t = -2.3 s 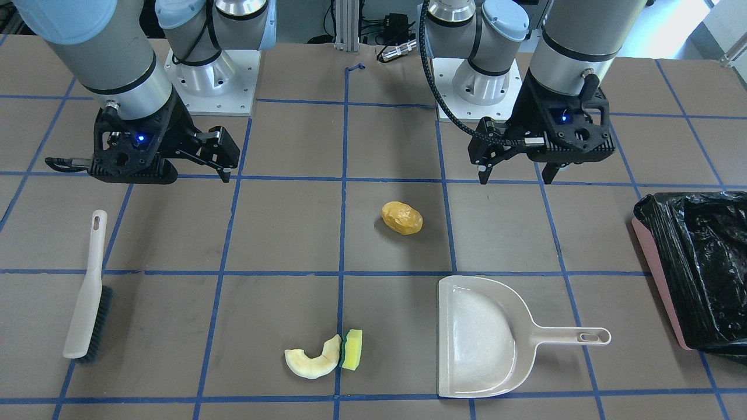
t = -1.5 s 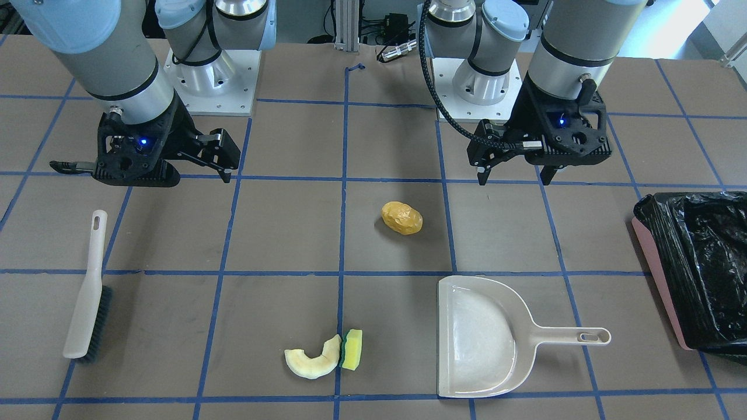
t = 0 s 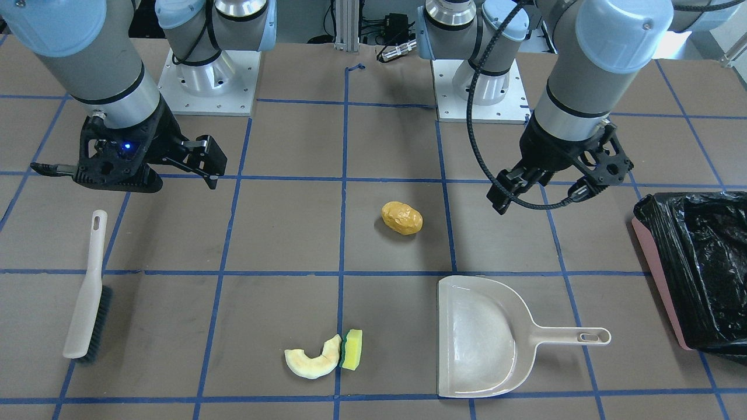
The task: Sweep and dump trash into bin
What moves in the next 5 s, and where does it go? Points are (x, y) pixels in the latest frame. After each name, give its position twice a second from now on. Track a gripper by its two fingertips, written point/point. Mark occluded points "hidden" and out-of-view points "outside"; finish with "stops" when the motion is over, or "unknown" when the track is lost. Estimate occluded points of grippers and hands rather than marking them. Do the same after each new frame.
white dustpan: (497, 336) (497, 336) (497, 336) (497, 336) (497, 336) (497, 336) (497, 336) (497, 336) (497, 336) (499, 344) (479, 353)
robot's left gripper: (536, 185)/(497, 211) (559, 227)/(540, 269) (566, 272)/(562, 323) (585, 299)/(590, 352) (604, 307)/(614, 359) (587, 309)/(596, 357) (578, 310)/(586, 354) (576, 313)/(583, 354) (573, 320)/(578, 351) (574, 328)/(577, 345) (565, 332)/(572, 350)
robot's right gripper: (213, 184)/(156, 181) (186, 199)/(128, 196) (133, 228)/(81, 224) (127, 233)/(78, 231) (113, 239)/(66, 237) (111, 246)/(66, 246) (108, 241)/(63, 241) (121, 236)/(79, 239) (120, 239)/(81, 241) (118, 240)/(85, 242) (113, 241)/(95, 242)

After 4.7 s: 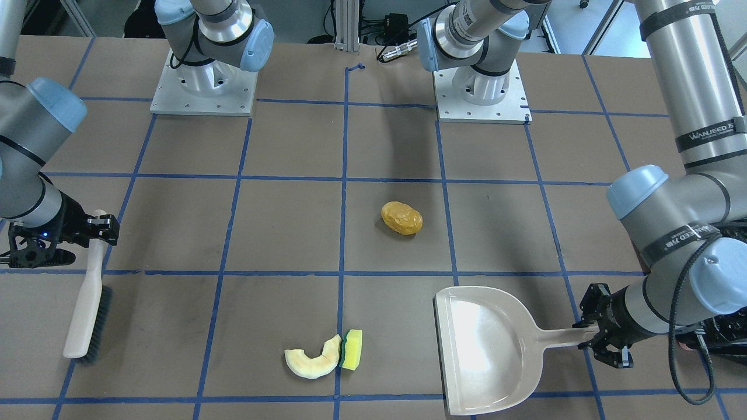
white hand brush: (89, 294) (91, 294) (132, 302) (178, 310) (225, 318) (257, 322) (287, 324) (304, 323) (297, 317) (291, 310) (282, 304)
white dustpan: (501, 348) (466, 356) (449, 348) (434, 339) (419, 329) (416, 330) (416, 332) (413, 332) (405, 328) (397, 325) (401, 313)
pale curved melon slice: (313, 360) (313, 360) (313, 360) (313, 360) (313, 360) (322, 361) (333, 361) (343, 359) (353, 350) (362, 342) (378, 327)
yellow-green sponge: (351, 349) (351, 349) (351, 349) (351, 349) (351, 349) (358, 353) (366, 358) (374, 360) (380, 360) (387, 360) (400, 351)
robot's left gripper: (575, 329)/(580, 346) (548, 333)/(554, 351) (508, 325)/(511, 343) (497, 316)/(498, 333) (492, 315)/(494, 332) (491, 318)/(493, 335) (490, 319)/(492, 337) (486, 319)/(488, 336) (471, 318)/(472, 335) (461, 317)/(461, 333) (480, 323)/(481, 340)
robot's right gripper: (117, 240)/(88, 242) (110, 241)/(97, 242) (113, 245)/(99, 246) (161, 256)/(148, 256) (239, 257)/(226, 257) (275, 262)/(263, 262) (295, 263)/(282, 262) (326, 252)/(313, 252) (354, 243)/(342, 243) (334, 240)/(321, 239) (290, 231)/(277, 229)

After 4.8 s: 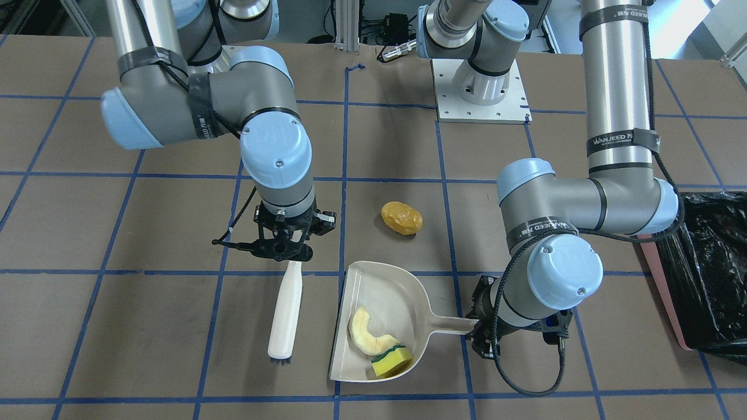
white hand brush: (287, 306) (273, 300) (259, 295) (246, 290) (253, 275) (290, 258) (319, 233) (343, 206) (365, 201) (373, 200) (375, 200)
white dustpan: (392, 322) (419, 296) (446, 269) (473, 243) (478, 218) (482, 235) (473, 234) (459, 224) (449, 224) (443, 222) (440, 219)
yellow-brown potato: (402, 218) (402, 218) (402, 218) (402, 218) (402, 218) (402, 218) (400, 218) (397, 217) (397, 219) (405, 212) (416, 202)
pale curved melon slice: (369, 336) (395, 309) (421, 282) (447, 255) (452, 230) (463, 246) (454, 246) (438, 237) (431, 237) (428, 233) (426, 227)
yellow-green sponge: (391, 360) (418, 334) (445, 307) (472, 280) (476, 252) (487, 265) (479, 262) (464, 253) (456, 252) (449, 251) (442, 249)
robot's left gripper: (470, 320)/(470, 337) (500, 318)/(502, 336) (534, 283)/(537, 301) (554, 243)/(554, 259) (551, 216)/(551, 231) (552, 226)/(554, 238) (544, 226)/(547, 238) (524, 213)/(526, 226) (515, 210)/(517, 223) (509, 210)/(511, 222) (500, 210)/(502, 223)
robot's right gripper: (307, 234)/(294, 233) (269, 224)/(256, 223) (267, 219)/(253, 218) (267, 216)/(253, 215) (272, 204)/(258, 203) (300, 192)/(288, 191) (340, 163)/(329, 162) (361, 149)/(350, 148) (380, 146)/(370, 144) (405, 148)/(394, 147) (417, 147)/(406, 146)

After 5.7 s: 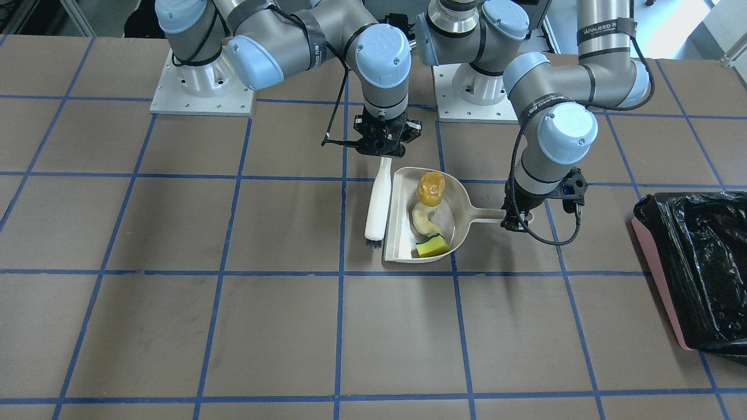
white hand brush: (378, 199) (317, 219) (256, 237) (198, 253) (139, 269) (96, 284) (89, 297) (85, 307) stops
white dustpan: (435, 215) (453, 218) (482, 221) (533, 224) (583, 227) (635, 233) (690, 245) (729, 253) (743, 253) hidden hidden
yellow-brown potato: (431, 188) (446, 189) (471, 189) (514, 188) (557, 187) (604, 190) (660, 202) (707, 212) (736, 217) hidden hidden
pale curved melon slice: (424, 219) (438, 224) (466, 227) (516, 228) (566, 230) (620, 234) (682, 244) (720, 251) hidden hidden hidden
yellow-green sponge: (432, 246) (449, 253) (478, 259) (532, 262) (586, 266) (643, 272) (705, 285) (745, 293) hidden hidden hidden
robot's left gripper: (503, 212)/(503, 225) (513, 210)/(513, 224) (556, 225)/(557, 240) (611, 230)/(614, 246) (657, 230)/(661, 246) (715, 230)/(721, 247) outside outside outside outside outside
robot's right gripper: (394, 144)/(383, 143) (349, 141)/(337, 140) (266, 174)/(252, 173) (179, 194)/(165, 194) (133, 207)/(119, 206) (116, 227)/(102, 227) (103, 247)/(90, 247) (104, 250)/(90, 250) (108, 253)/(95, 253) (107, 256)/(94, 256) (110, 260)/(84, 259)

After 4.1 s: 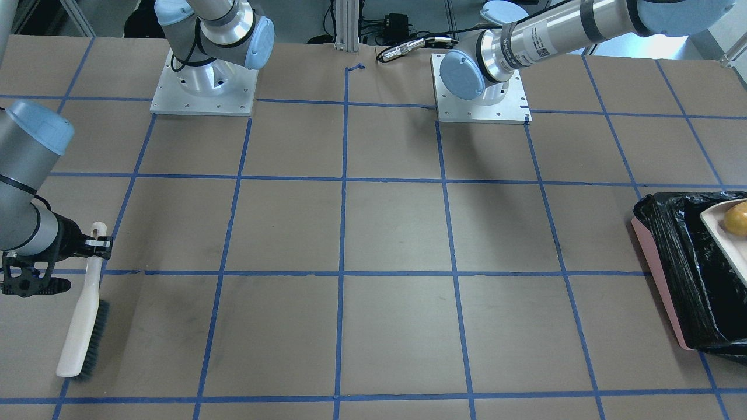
white dustpan: (746, 253) hidden hidden hidden hidden hidden hidden hidden (746, 252) (711, 266) (660, 311)
yellow-brown potato: (745, 218) hidden hidden hidden hidden (698, 257) (698, 256) (697, 256) (697, 255) hidden (696, 255)
yellow-green sponge: hidden hidden hidden hidden hidden (735, 287) (728, 288) (718, 289) (709, 291) hidden (707, 291)
robot's right gripper: (109, 254)/(96, 253) (106, 258)/(93, 257) (111, 261)/(81, 259) (108, 264)/(66, 261) (104, 240)/(53, 236) (126, 202)/(69, 203) (156, 186)/(95, 192) (159, 167)/(96, 172) (170, 178)/(110, 180) (195, 179)/(135, 179) (199, 179)/(139, 179)

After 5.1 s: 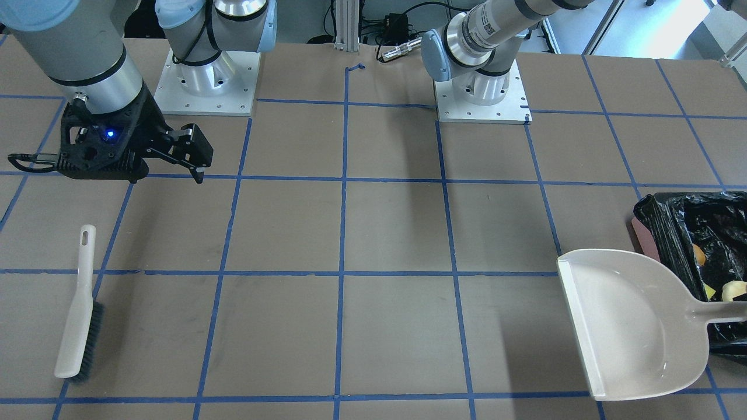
white dustpan: (649, 322) (607, 327) (566, 333) (524, 338) (516, 333) (509, 328) stops
robot's left gripper: (737, 304)/(746, 323) (673, 331)/(681, 351) (630, 339)/(634, 357) (606, 330)/(609, 347) (599, 325)/(602, 342) (585, 315)/(588, 332) (580, 314)/(583, 331) (586, 305)/(593, 341) (606, 309)/(621, 359) (644, 309)/(668, 365) (631, 279)/(635, 332)

